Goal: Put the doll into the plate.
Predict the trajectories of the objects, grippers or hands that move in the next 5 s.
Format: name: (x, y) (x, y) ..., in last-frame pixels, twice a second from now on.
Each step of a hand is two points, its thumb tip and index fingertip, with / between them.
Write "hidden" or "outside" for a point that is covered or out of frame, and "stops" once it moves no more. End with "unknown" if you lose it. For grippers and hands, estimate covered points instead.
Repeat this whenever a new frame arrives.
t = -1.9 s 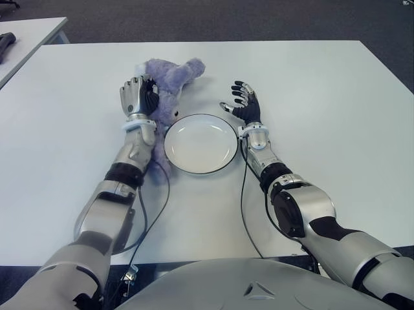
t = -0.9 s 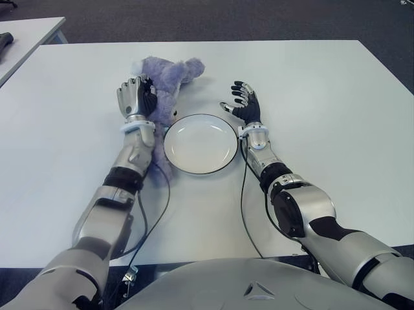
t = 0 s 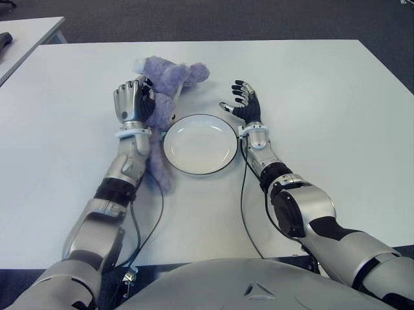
purple plush rabbit: (163, 105) (164, 106) (165, 109) (165, 111) (165, 112) (163, 111) (161, 109) (158, 106) (152, 96) (149, 91) (147, 90)
left: (152, 90)/(146, 80) (158, 92)/(143, 65) (164, 98)/(148, 74) (171, 108)/(155, 83) (179, 115)/(163, 91) (177, 115)/(161, 91) (173, 113)/(156, 89) (167, 109)/(149, 86) (157, 99)/(140, 78) (151, 94)/(135, 77) (145, 90)/(132, 77)

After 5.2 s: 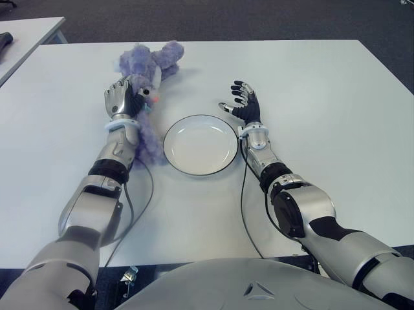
purple plush rabbit: (146, 90) (143, 88) (142, 89) (141, 91) (141, 94) (141, 94) (141, 92) (137, 91) (137, 87) (145, 85) (157, 89)
left: (143, 89)/(130, 77) (138, 88)/(127, 78) (136, 87)/(125, 79) (134, 87)/(122, 79) (134, 87)/(122, 77) (134, 85)/(123, 73) (133, 81)/(122, 70) (129, 79)/(118, 67) (128, 74)/(117, 61) (137, 70)/(128, 54) (151, 72)/(142, 55)

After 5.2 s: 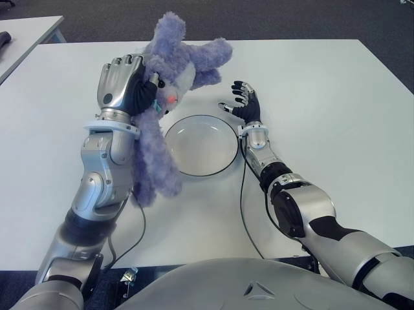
purple plush rabbit: (162, 91) (173, 98) (187, 105) (192, 110) (195, 113) (198, 115) (199, 119) (199, 125) (200, 127) (200, 129) (202, 133)
left: (157, 74)/(148, 56) (168, 80)/(160, 62) (184, 87)/(177, 70) (188, 93)/(181, 77) (189, 97)/(181, 83) (189, 100)/(179, 88) (186, 109)/(178, 98) (187, 116)/(177, 107) (187, 121)/(179, 111) (188, 125)/(180, 115) (190, 130)/(182, 120)

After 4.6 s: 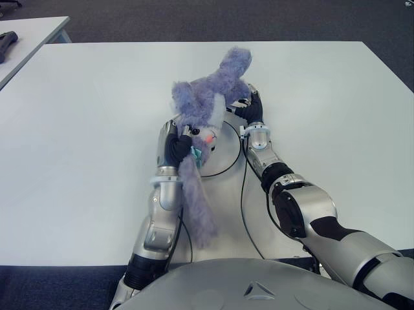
purple plush rabbit: (200, 129) (203, 134) (206, 137) (210, 135) (213, 134) (214, 134) (211, 133) (197, 128) (183, 122) (170, 118) (164, 115)
white plate with dark rim: (203, 147) (204, 147) (204, 147) (204, 145) (204, 144) (204, 144) (202, 143) (193, 139) (183, 136) (174, 132) (169, 131)
left: (188, 126)/(180, 116) (191, 131)/(182, 121) (193, 135)/(185, 124) (204, 137)/(188, 129) (214, 145)/(192, 127) (219, 150)/(193, 127) (216, 150)/(189, 126) (199, 145)/(174, 123) (181, 141)/(158, 121) (166, 137)/(145, 119) (160, 136)/(140, 118)

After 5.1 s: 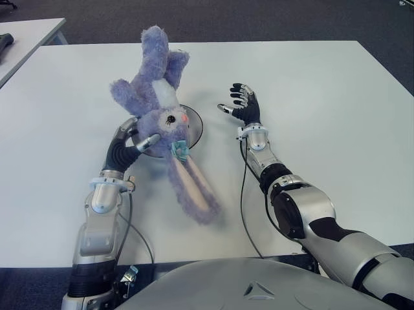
purple plush rabbit: (162, 114) (162, 114) (162, 114) (161, 114) (160, 114) (160, 114) (161, 114) (162, 114) (162, 114) (167, 113) (171, 113)
white plate with dark rim: (168, 130) (168, 130) (167, 130) (167, 130) (168, 130) (168, 130) (168, 130) (169, 130) (169, 129) (174, 129) (179, 128)
left: (159, 136)/(138, 118) (158, 136)/(138, 118) (154, 135)/(136, 117) (144, 136)/(129, 116) (130, 137)/(111, 111) (115, 135)/(93, 109) (110, 127)/(88, 107) (116, 111)/(98, 104) (115, 96)/(103, 91) (125, 93)/(114, 87) (135, 91)/(125, 82)

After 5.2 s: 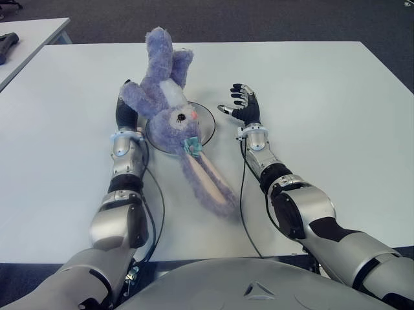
purple plush rabbit: (173, 112) (176, 112) (178, 111) (180, 110) (184, 110) (188, 111) (191, 112) (193, 113) (194, 112) stops
white plate with dark rim: (180, 128) (183, 127) (185, 127) (187, 127) (189, 126) (193, 126) (195, 127) (197, 128) (199, 127) (201, 126) (202, 125)
left: (138, 90)/(129, 81) (143, 90)/(134, 81) (148, 90)/(138, 81) (151, 90)/(142, 81) (158, 92)/(149, 83) (162, 94)/(153, 84) (165, 95)/(156, 85) (166, 96)/(157, 86) (165, 93)/(154, 83) (162, 89)/(149, 78) (160, 85)/(144, 73)

